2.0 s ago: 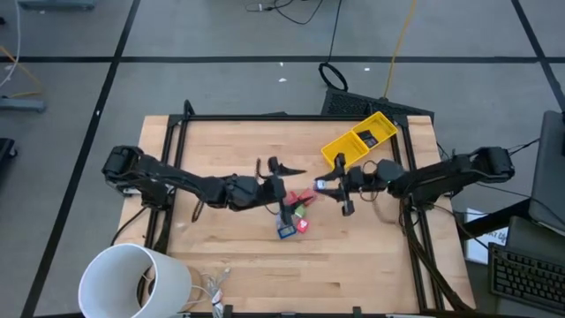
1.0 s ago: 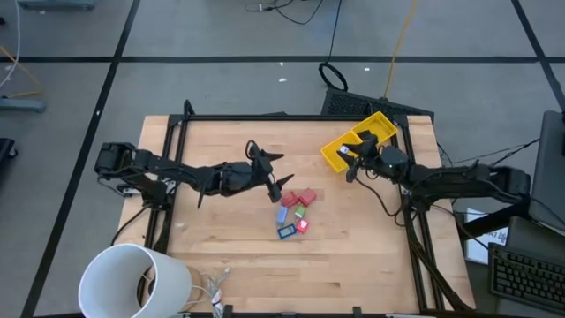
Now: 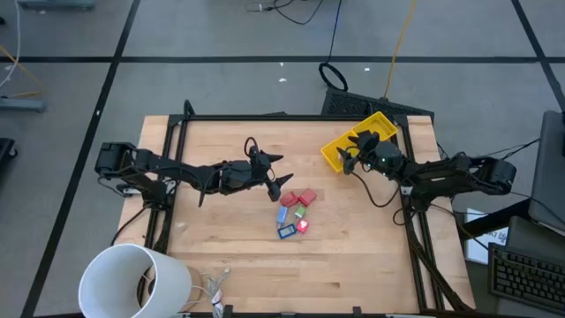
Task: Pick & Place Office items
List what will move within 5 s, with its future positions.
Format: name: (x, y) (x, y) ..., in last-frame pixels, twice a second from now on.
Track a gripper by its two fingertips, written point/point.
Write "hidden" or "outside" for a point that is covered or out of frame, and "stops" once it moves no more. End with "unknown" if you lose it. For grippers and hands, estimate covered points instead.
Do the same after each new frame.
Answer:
light blue multi-port charger: (282, 216) (282, 216) (282, 216) (282, 216) (282, 215) (285, 213) (289, 205) (298, 186) (288, 182) (279, 178) (283, 178)
robot's left gripper: (283, 157)/(293, 173) (281, 193)/(287, 211) (277, 203)/(290, 216) (273, 210)/(286, 222) (270, 210)/(283, 221) (277, 210)/(283, 219) (281, 202)/(284, 208) (295, 181)/(297, 188) (269, 170)/(272, 176) (259, 169)/(261, 175) (282, 176)/(283, 183)
robot's right gripper: (337, 147)/(347, 137) (331, 151)/(337, 139) (331, 149)/(337, 138) (331, 149)/(337, 138) (331, 149)/(337, 138) (331, 149)/(337, 139) (331, 150)/(337, 139) (330, 164)/(330, 151) (329, 166)/(330, 154) (325, 176)/(325, 161) (314, 188)/(313, 171)

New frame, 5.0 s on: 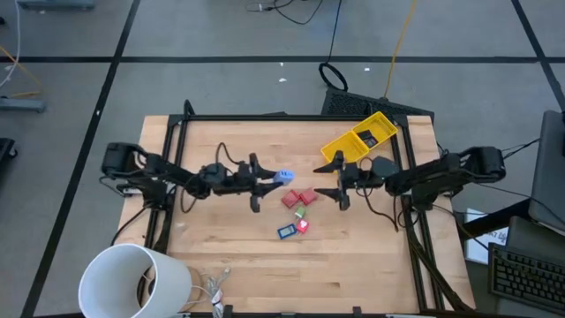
light blue multi-port charger: (283, 178) (302, 186) (303, 189) (302, 189) (301, 186) (318, 166) (335, 149) (350, 141) (353, 141) (351, 142) (347, 143)
robot's left gripper: (282, 176)/(283, 183) (301, 185)/(301, 192) (301, 186)/(301, 194) (301, 181)/(301, 194) (286, 170)/(289, 191) stops
robot's right gripper: (314, 188)/(313, 171) (306, 197)/(303, 180) (302, 193)/(301, 184) (302, 193)/(301, 187) (302, 188)/(301, 181) (317, 169)/(318, 163) (333, 152)/(336, 147) (347, 144)/(351, 140) (353, 143)/(357, 140) (350, 146)/(356, 140) (345, 148)/(351, 142)

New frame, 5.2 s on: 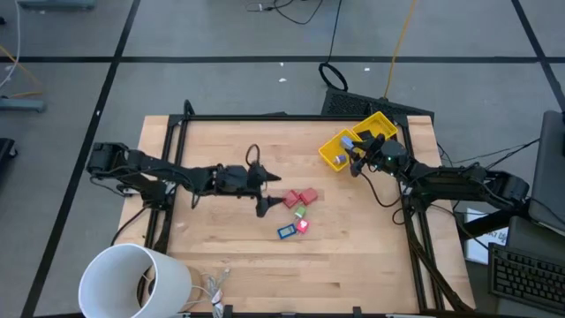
dark blue rectangular box: (287, 231) (287, 231) (287, 231) (287, 231) (287, 230) (286, 217) (286, 197) (292, 182) stops
robot's left gripper: (281, 179)/(286, 199) (286, 183)/(294, 202) (278, 195)/(285, 214) (281, 223)/(285, 244) (279, 222)/(283, 238) (278, 222)/(280, 230) (283, 189)/(285, 198) (289, 177)/(290, 185) stops
robot's right gripper: (345, 148)/(351, 142) (345, 147)/(351, 142) (345, 147)/(351, 142) (345, 147)/(351, 142) (345, 147)/(351, 141) (345, 146)/(351, 141) (337, 156)/(339, 150) (330, 173)/(329, 165) (306, 187)/(306, 174) (299, 189)/(298, 179) (298, 186)/(298, 182)

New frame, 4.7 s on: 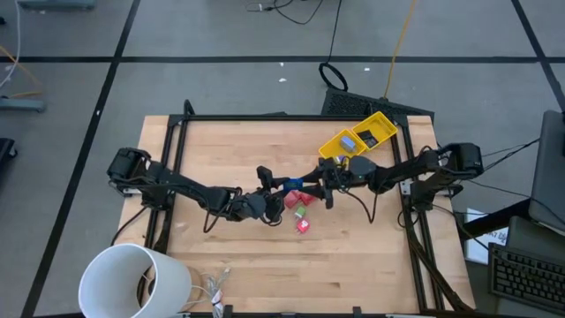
dark blue rectangular box: (293, 184) (293, 183) (293, 183) (297, 179) (317, 158) (347, 142) (372, 132) (371, 135) stops
robot's left gripper: (289, 179)/(291, 187) (289, 179)/(291, 187) (286, 186)/(290, 202) (274, 190)/(274, 209) (247, 173)/(250, 191) (244, 170)/(247, 187) (244, 170)/(247, 186) (244, 170)/(247, 186) (244, 170)/(247, 186) (244, 171)/(247, 186) (272, 195)/(275, 210)
robot's right gripper: (299, 188)/(298, 180) (298, 185)/(298, 183) (299, 184)/(299, 182) (302, 181)/(301, 179) (320, 162)/(321, 159) (356, 139)/(359, 137) (376, 135)/(380, 134) (376, 134)/(383, 132) (348, 141)/(353, 137) (335, 161)/(336, 155) (335, 158)/(336, 152)

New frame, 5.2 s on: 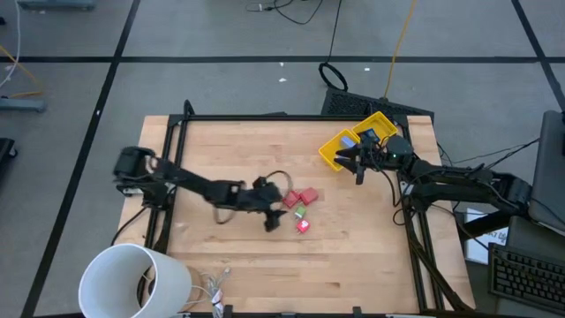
robot's left gripper: (282, 197)/(286, 211) (292, 196)/(298, 208) (287, 195)/(292, 208) (286, 198)/(290, 212) (276, 195)/(283, 207) (274, 193)/(282, 205) (281, 192)/(292, 201) (286, 192)/(297, 200) (288, 191)/(299, 200) (282, 187)/(291, 199) (288, 187)/(293, 201)

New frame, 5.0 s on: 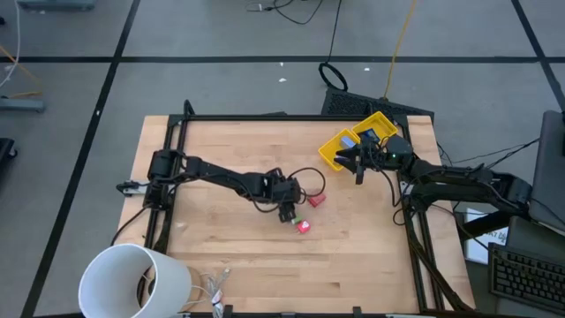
robot's left gripper: (288, 187)/(293, 201) (289, 188)/(294, 202) (290, 191)/(293, 199) (291, 191)/(293, 200) (294, 192)/(295, 198) (307, 197)/(307, 204) (293, 182)/(295, 189) (295, 181)/(295, 188) (299, 186)/(299, 194) (302, 190)/(302, 198) (302, 190)/(303, 197)
robot's right gripper: (335, 158)/(336, 152) (335, 158)/(336, 152) (335, 158)/(336, 152) (335, 158)/(336, 153) (335, 158)/(336, 153) (335, 160)/(336, 154) (335, 160)/(336, 155) (326, 177)/(325, 170) (318, 194)/(314, 179) (301, 200)/(299, 184) (301, 197)/(299, 186)

